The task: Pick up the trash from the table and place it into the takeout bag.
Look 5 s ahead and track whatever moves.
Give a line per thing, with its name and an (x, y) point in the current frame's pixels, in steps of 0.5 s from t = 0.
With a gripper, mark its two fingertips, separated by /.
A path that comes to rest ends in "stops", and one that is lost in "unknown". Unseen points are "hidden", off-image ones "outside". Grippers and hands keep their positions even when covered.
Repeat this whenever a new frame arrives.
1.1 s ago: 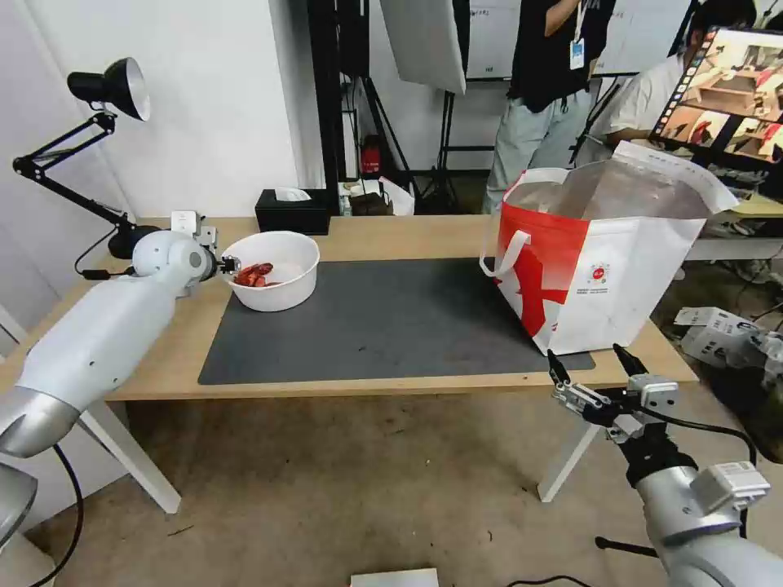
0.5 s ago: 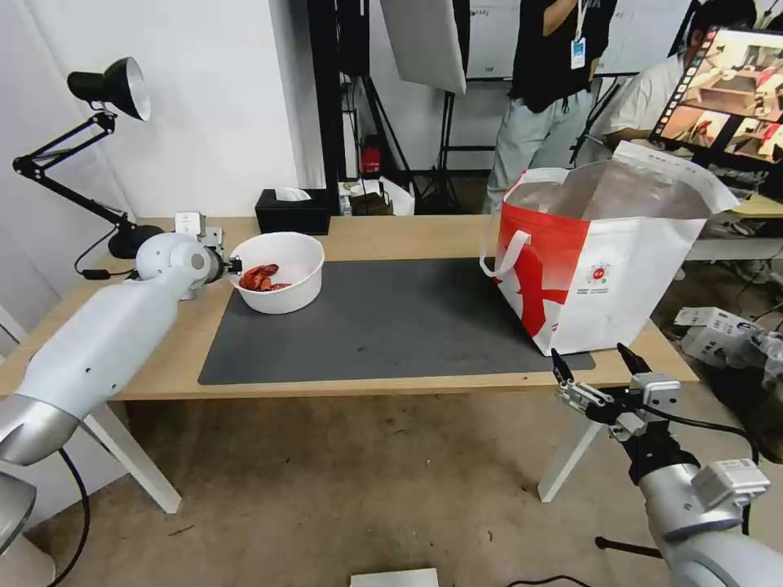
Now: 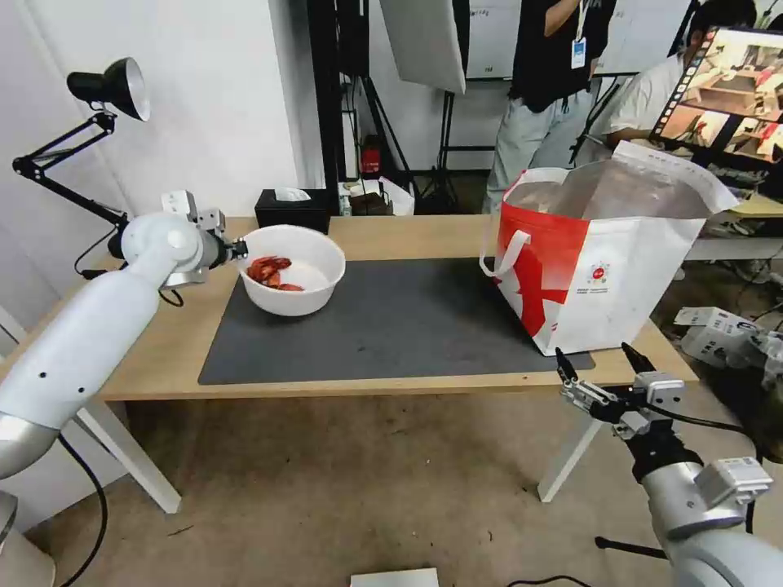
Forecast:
white plastic bowl with crayfish shells: (291, 270) (346, 226) (469, 164) (566, 127) (600, 143) (591, 187) hidden hidden hidden hidden hidden
robot's left gripper: (248, 247)/(248, 247) (303, 191)/(303, 191) (422, 111)/(422, 111) (512, 95)/(513, 95) (543, 104)/(544, 104) (537, 137)/(545, 137) (526, 137)/(574, 138) (392, 139)/(451, 136) (182, 231)/(253, 235) (160, 377)/(239, 369) (155, 374)/(234, 366)
robot's right gripper: (626, 347)/(560, 350) (627, 348)/(560, 352) (628, 350)/(561, 354) (623, 352)/(556, 356) (629, 354)/(560, 357) (631, 355)/(561, 356) (637, 354)/(566, 355) (637, 349)/(565, 351) (642, 337)/(568, 342) stops

